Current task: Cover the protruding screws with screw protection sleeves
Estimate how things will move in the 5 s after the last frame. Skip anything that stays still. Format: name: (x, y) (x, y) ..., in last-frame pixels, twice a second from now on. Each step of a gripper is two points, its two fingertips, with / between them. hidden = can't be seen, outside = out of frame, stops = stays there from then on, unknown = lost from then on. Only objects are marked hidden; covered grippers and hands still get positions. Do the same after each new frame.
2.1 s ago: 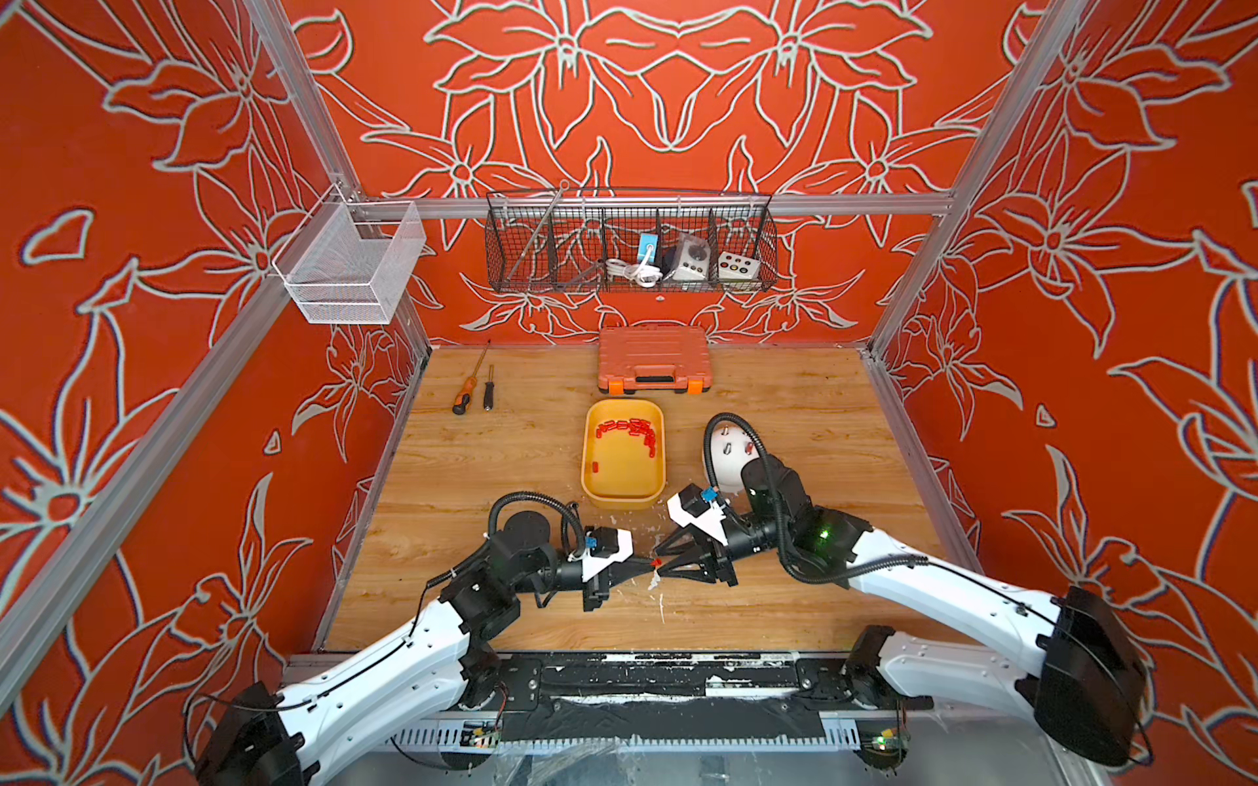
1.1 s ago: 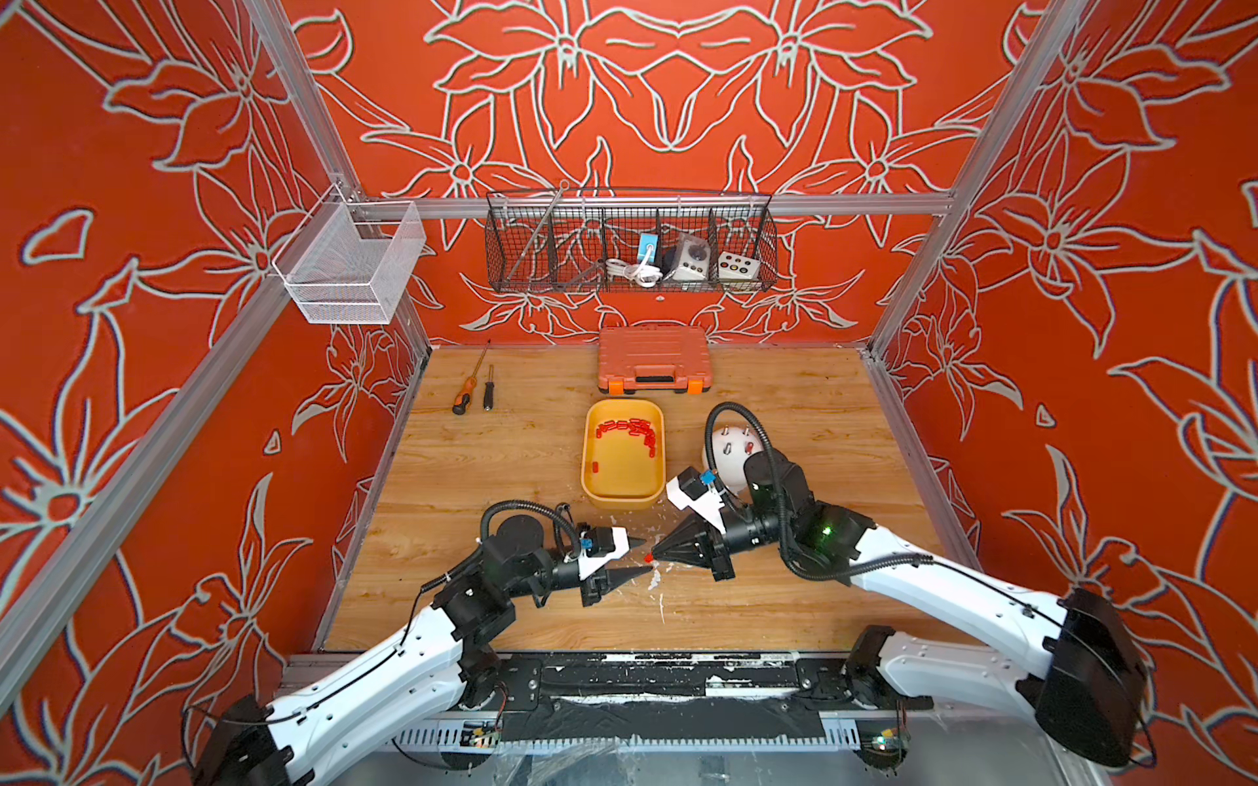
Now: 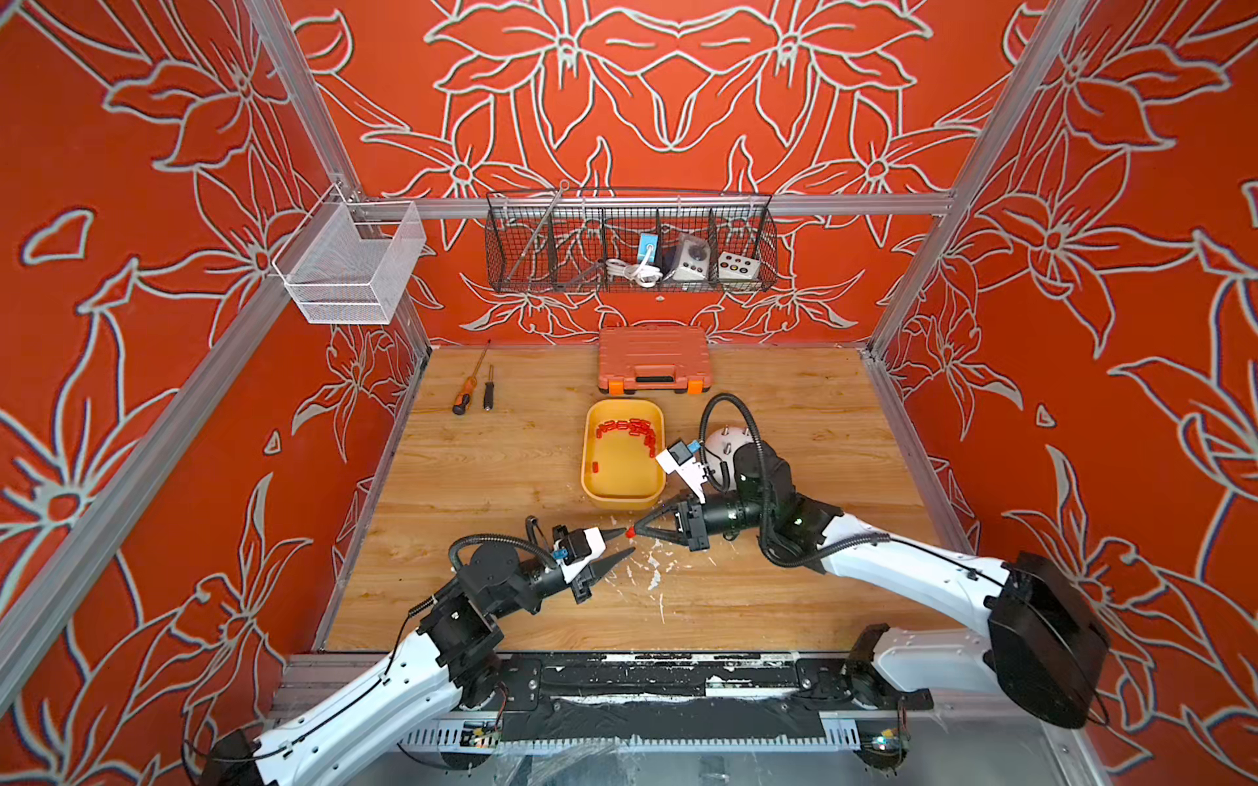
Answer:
red screw protection sleeve: (631, 533) (631, 533) (631, 533) (636, 536) (678, 595) (732, 640) (765, 654) (781, 664) stops
left gripper: (627, 529)/(635, 548) (627, 529)/(635, 543) (629, 530)/(633, 538) (632, 537)/(636, 542) (645, 540)/(647, 545) (651, 540)/(652, 549) (649, 533)/(651, 550) (640, 529)/(652, 545) (607, 477)/(620, 483) (623, 444)/(632, 450) (639, 436)/(647, 438)
right gripper: (633, 525)/(635, 531) (633, 525)/(635, 531) (633, 523)/(635, 529) (653, 511)/(649, 523) (706, 500)/(691, 522) (734, 522)/(719, 538) (755, 572)/(749, 584) (756, 601)/(759, 616) (724, 549)/(729, 565) (718, 523)/(728, 546) (723, 507)/(736, 546)

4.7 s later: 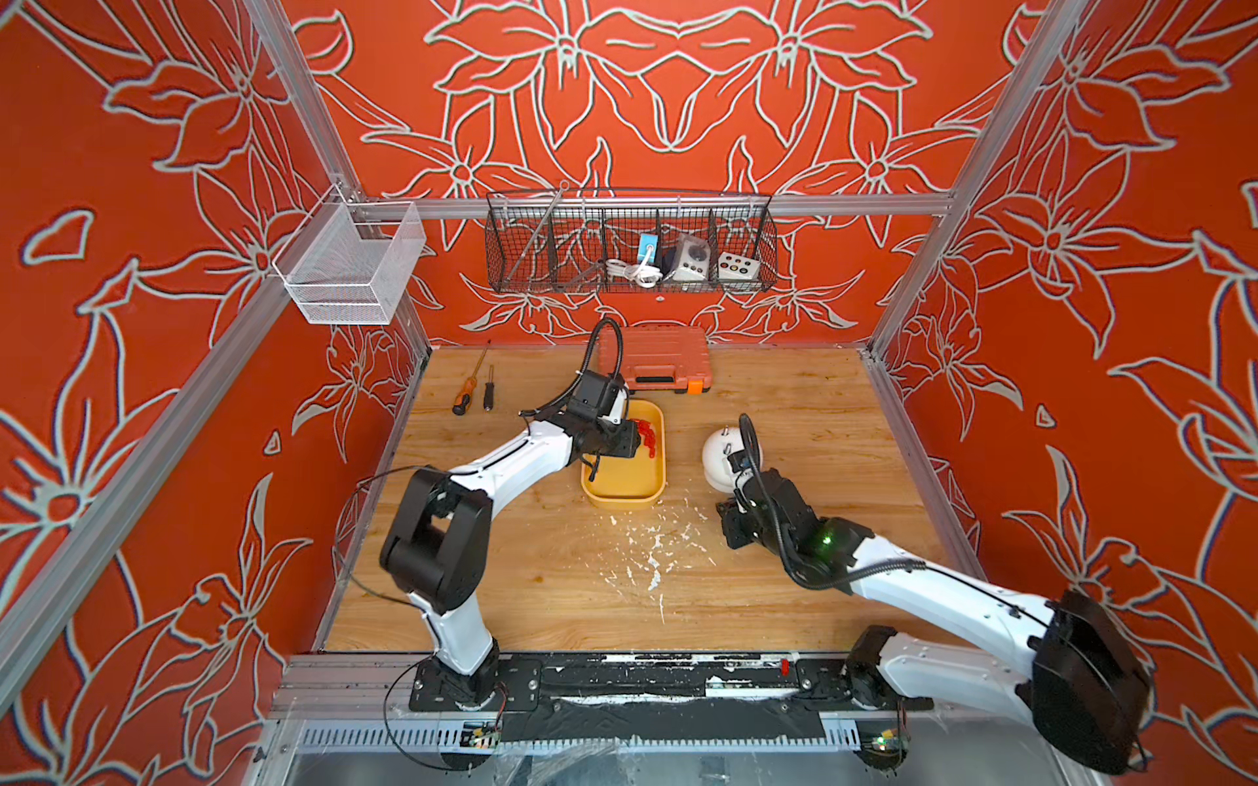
red screw protection sleeve: (647, 434) hidden hidden hidden hidden hidden (637, 534) hidden hidden hidden hidden
left gripper: (633, 436)/(641, 442) (643, 436)/(651, 436) (645, 436)/(653, 436) (644, 447)/(649, 447) (640, 477)/(644, 480) (637, 508)/(640, 513) (635, 532)/(637, 538) (645, 547)/(647, 553) (654, 562)/(656, 568) (665, 560)/(664, 566) (666, 569)/(663, 575)
right gripper: (719, 519)/(731, 544) (725, 501)/(739, 546) (721, 501)/(737, 548) (716, 504)/(729, 547) (699, 512)/(705, 545) (682, 519)/(680, 542) (664, 525)/(660, 540) (695, 519)/(690, 533) (700, 533)/(695, 552) (705, 535)/(697, 550) (749, 516)/(735, 530)

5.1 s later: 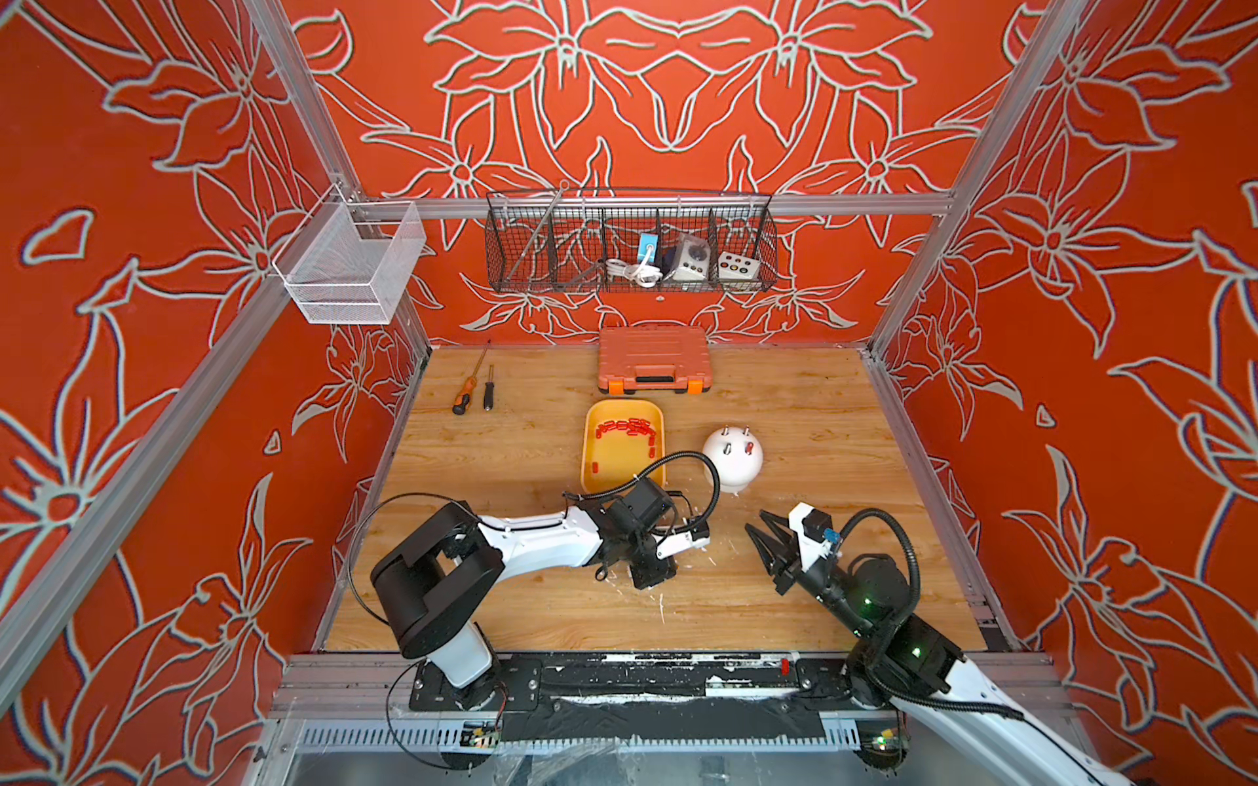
left gripper: (666, 572)/(662, 578) (664, 574)/(660, 580) (664, 574)/(660, 580) (663, 574)/(659, 580) (665, 574)/(661, 580) (667, 574)/(663, 580) (667, 575)/(663, 580) (660, 566)/(658, 571) (651, 553)/(652, 558) stops
right gripper: (761, 511)/(745, 525) (763, 511)/(747, 525) (765, 511)/(747, 525) (768, 511)/(749, 526) (769, 511)/(750, 527) (769, 510)/(752, 527) (771, 511)/(753, 527) (751, 521)/(736, 538) (702, 533)/(694, 552) (665, 535)/(661, 554) (654, 541)/(652, 562)

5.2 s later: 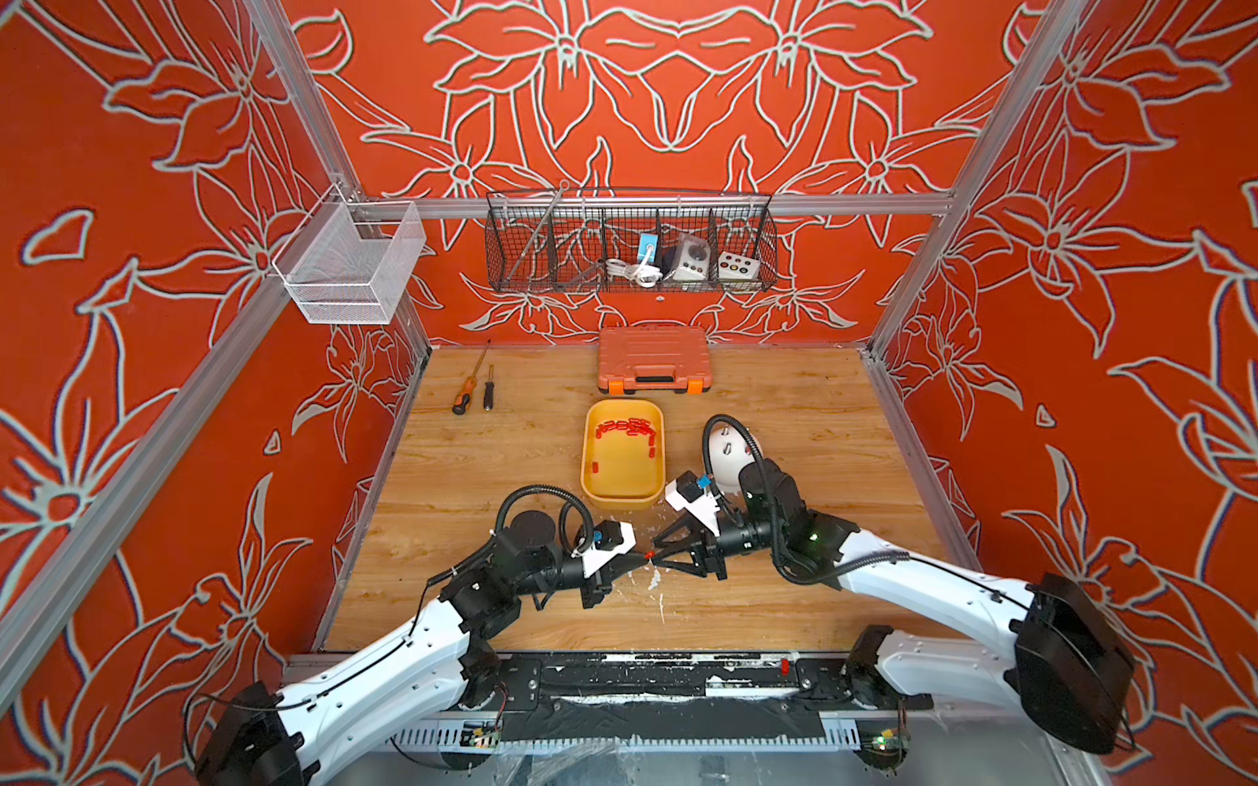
red screw protection sleeve: (649, 554) (649, 554) (649, 555) (649, 556) (649, 558) (647, 555) (642, 552) (635, 549) (610, 558) stops
left gripper: (645, 556)/(647, 562) (645, 556)/(647, 562) (646, 557)/(648, 563) (647, 558)/(648, 564) (645, 560)/(647, 566) (645, 557)/(647, 563) (639, 553)/(642, 558) (632, 548)/(635, 552) (586, 500)/(583, 510) (550, 485)/(554, 495) (519, 494)/(545, 497)
right gripper: (651, 542)/(651, 564) (651, 546)/(651, 564) (651, 545)/(651, 564) (651, 544)/(651, 564) (651, 552)/(651, 562) (649, 551)/(649, 559) (651, 542)/(652, 549) (653, 533)/(657, 539) (648, 548)/(655, 554) (612, 549)/(622, 555) (606, 554)/(614, 562)

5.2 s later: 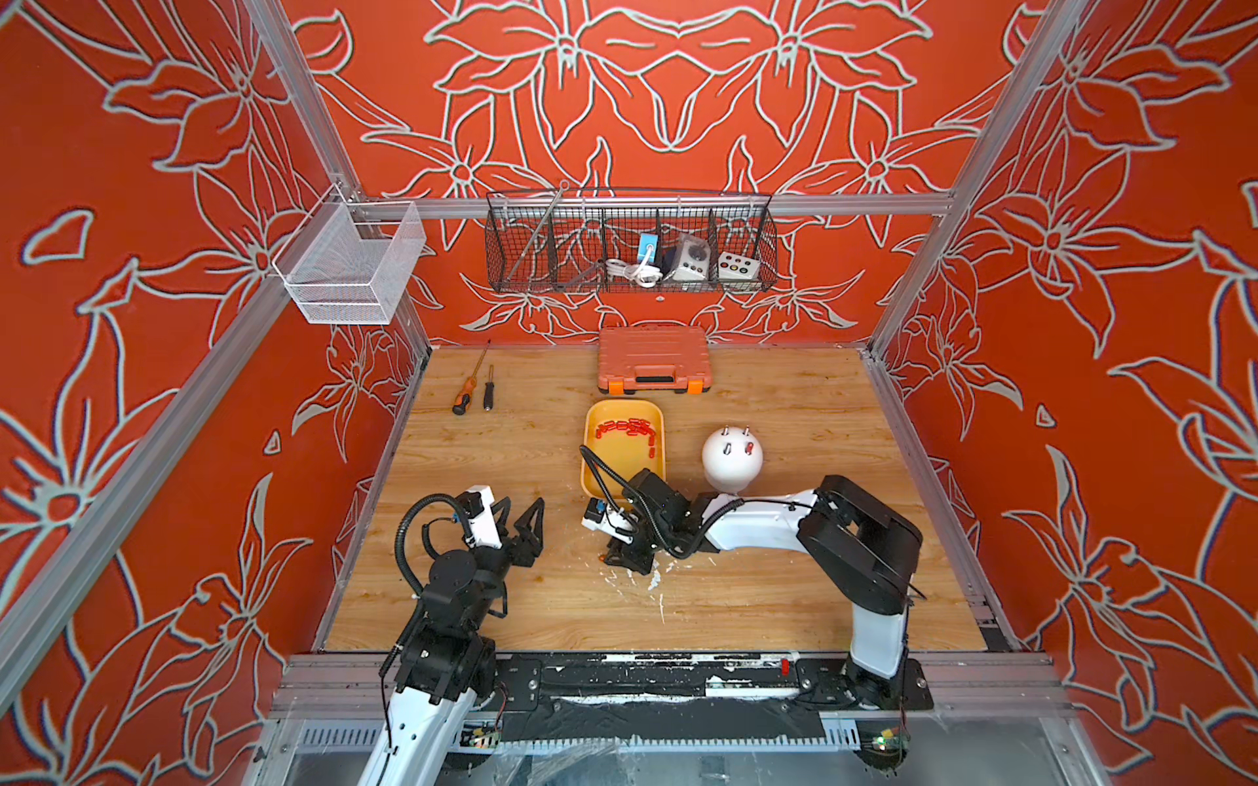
red screw protection sleeve: (605, 560) (605, 558) (630, 547) (655, 537) (662, 536) (659, 540) (660, 540) (658, 511) (661, 488) stops
left gripper: (507, 497)/(541, 497) (509, 497)/(543, 497) (562, 507)/(584, 525) (616, 517)/(626, 553) (649, 524)/(653, 562) (659, 531)/(662, 556) (660, 535)/(661, 546) (656, 503)/(656, 511) (657, 478)/(657, 487) stops
right gripper: (603, 556)/(611, 564) (603, 554)/(607, 560) (630, 543)/(632, 551) (657, 533)/(657, 542) (666, 533)/(665, 542) (662, 538)/(662, 546) (661, 538)/(661, 546) (683, 515)/(676, 540) (690, 485)/(674, 519) (679, 472)/(662, 502) (673, 479)/(663, 498)

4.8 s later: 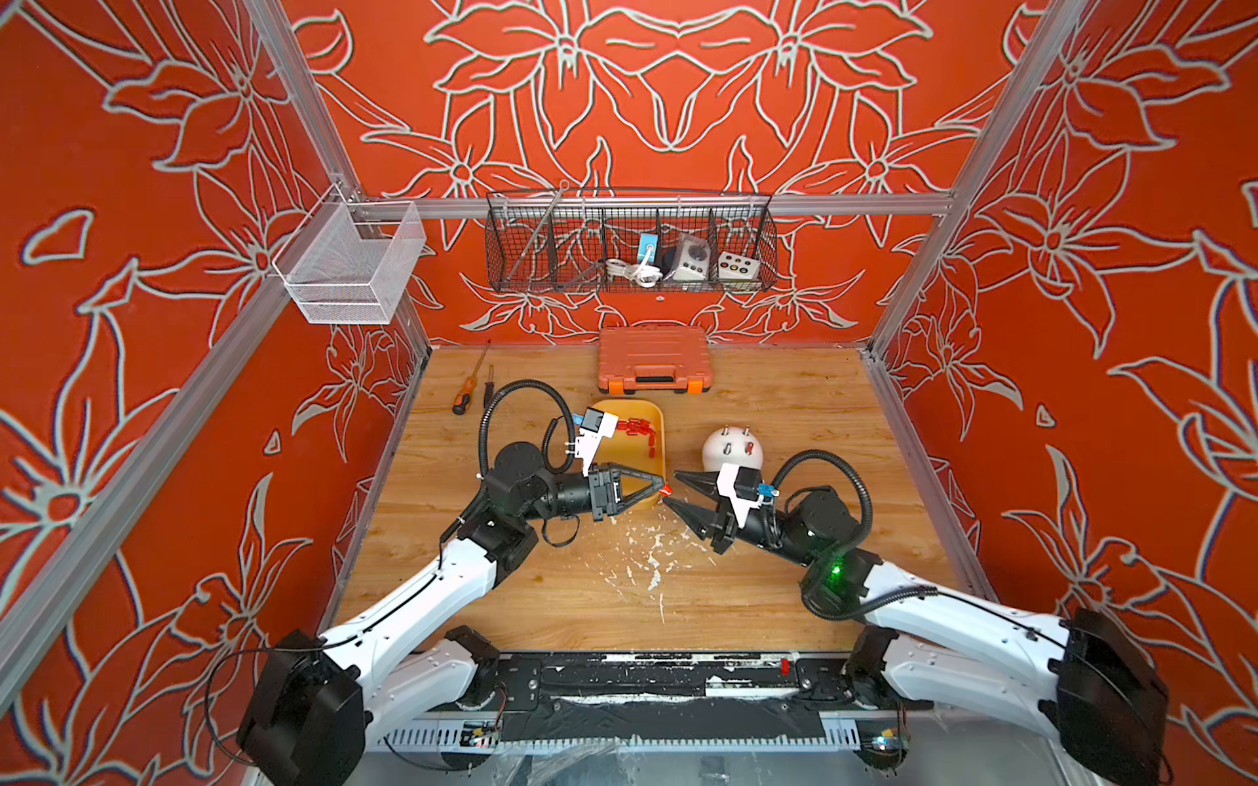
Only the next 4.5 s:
red screw protection sleeve: (664, 489) (664, 489) (664, 489) (671, 477) (679, 464) (698, 447) (721, 428) stops
left gripper: (662, 477)/(662, 487) (662, 477)/(662, 487) (662, 477)/(662, 487) (670, 466)/(670, 475) (677, 454)/(677, 462) (698, 437)/(696, 445) (722, 418)/(719, 426) stops
right gripper: (676, 474)/(662, 499) (668, 487)/(664, 495) (668, 487)/(664, 493) (719, 483)/(707, 492) (770, 478)/(750, 491) (798, 480)/(769, 491) (819, 483)/(782, 491) stops

